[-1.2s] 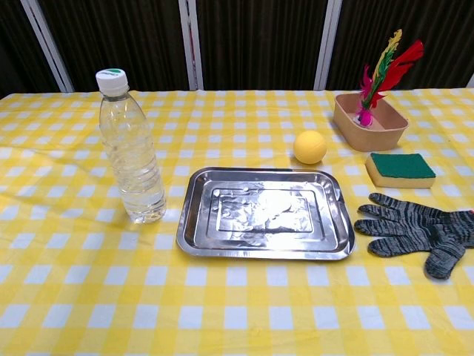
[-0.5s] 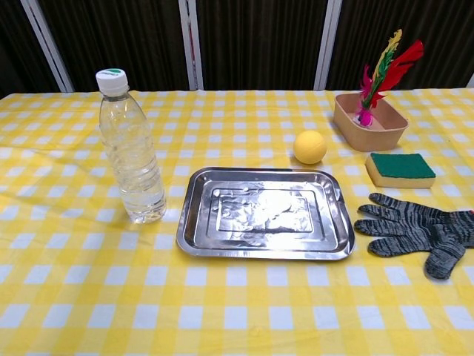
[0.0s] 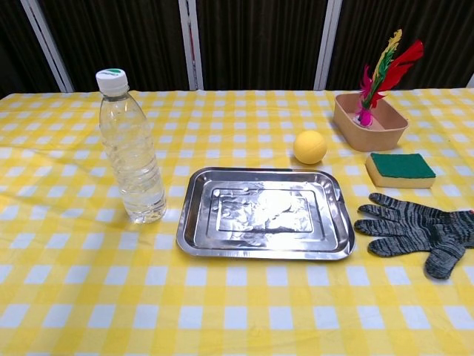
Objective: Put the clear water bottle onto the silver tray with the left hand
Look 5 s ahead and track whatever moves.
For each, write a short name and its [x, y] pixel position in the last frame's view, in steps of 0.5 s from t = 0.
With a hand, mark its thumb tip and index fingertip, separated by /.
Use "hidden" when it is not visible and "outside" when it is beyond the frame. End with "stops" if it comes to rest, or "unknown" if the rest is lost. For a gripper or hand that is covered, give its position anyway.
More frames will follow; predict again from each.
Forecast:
clear water bottle: [131, 151] [131, 151] [131, 151] [136, 151] [137, 132] [167, 90] [165, 28] [149, 58] [169, 39] [163, 12] [154, 82]
left robot hand: outside outside [83, 182]/[96, 130] [142, 186]/[150, 144] [161, 161]/[168, 135] [195, 116]/[202, 98] [199, 46]/[209, 31] [180, 80]/[190, 64] [200, 49]/[208, 43] [194, 27]/[202, 17] [183, 110]/[189, 93]

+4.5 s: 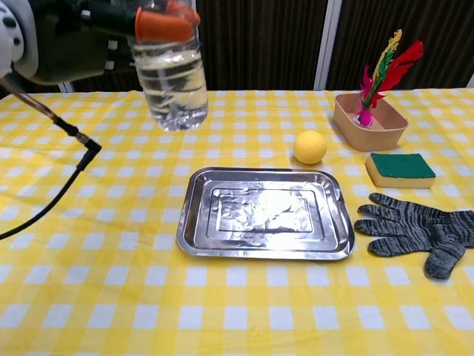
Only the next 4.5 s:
clear water bottle: [161, 13] [153, 87] [195, 95] [194, 107] [164, 107] [186, 110] [248, 130] [259, 146] [263, 154] [262, 154]
left robot hand: [192, 30]/[199, 19] [182, 115]/[188, 98] [225, 124]/[229, 103] [226, 137]/[230, 115] [196, 135]/[200, 116] [214, 137]/[215, 119] [273, 158]/[270, 137] [284, 179]/[277, 149] [276, 188]/[260, 133] [136, 155]/[141, 85]

